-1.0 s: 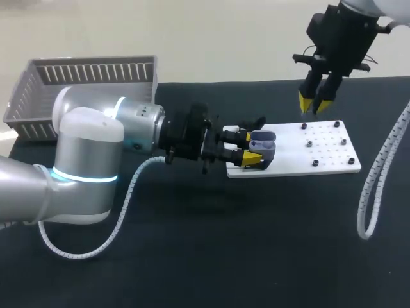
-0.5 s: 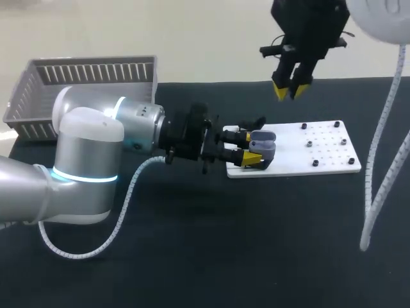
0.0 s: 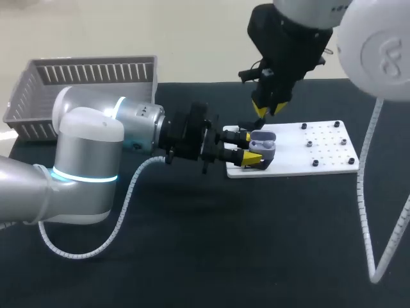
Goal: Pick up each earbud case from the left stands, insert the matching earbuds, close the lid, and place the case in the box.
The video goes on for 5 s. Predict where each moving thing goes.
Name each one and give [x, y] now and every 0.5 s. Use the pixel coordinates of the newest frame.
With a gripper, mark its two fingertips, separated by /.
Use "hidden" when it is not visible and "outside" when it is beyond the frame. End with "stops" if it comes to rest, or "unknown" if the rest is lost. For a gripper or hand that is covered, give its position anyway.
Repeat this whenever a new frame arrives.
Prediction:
small dark earbud: [267, 117] [265, 125] [263, 134] [261, 142] [260, 142] [260, 143] stops
robot's right gripper: [262, 114]/[270, 112] [258, 128]/[266, 125] [257, 139]/[265, 136] [256, 141]/[264, 139] [255, 142]/[263, 140] [256, 142]/[263, 140] [255, 144]/[262, 142] [243, 139]/[268, 131] [258, 106]/[304, 104] [270, 112]/[314, 113] [266, 124]/[308, 126]

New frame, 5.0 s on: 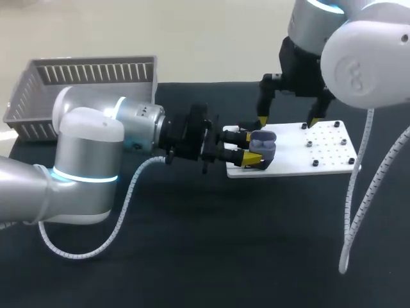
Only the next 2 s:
purple earbud case: [262, 146] [262, 147] [256, 144] [239, 137] [223, 129]
robot's left gripper: [262, 147]/[261, 158] [262, 147]/[261, 158] [262, 147]/[261, 158] [262, 147]/[261, 158] [243, 135]/[243, 145]
robot's right gripper: [266, 124]/[308, 126] [266, 131]/[307, 132] [261, 132]/[303, 132] [269, 103]/[315, 99] [273, 98]/[321, 93]

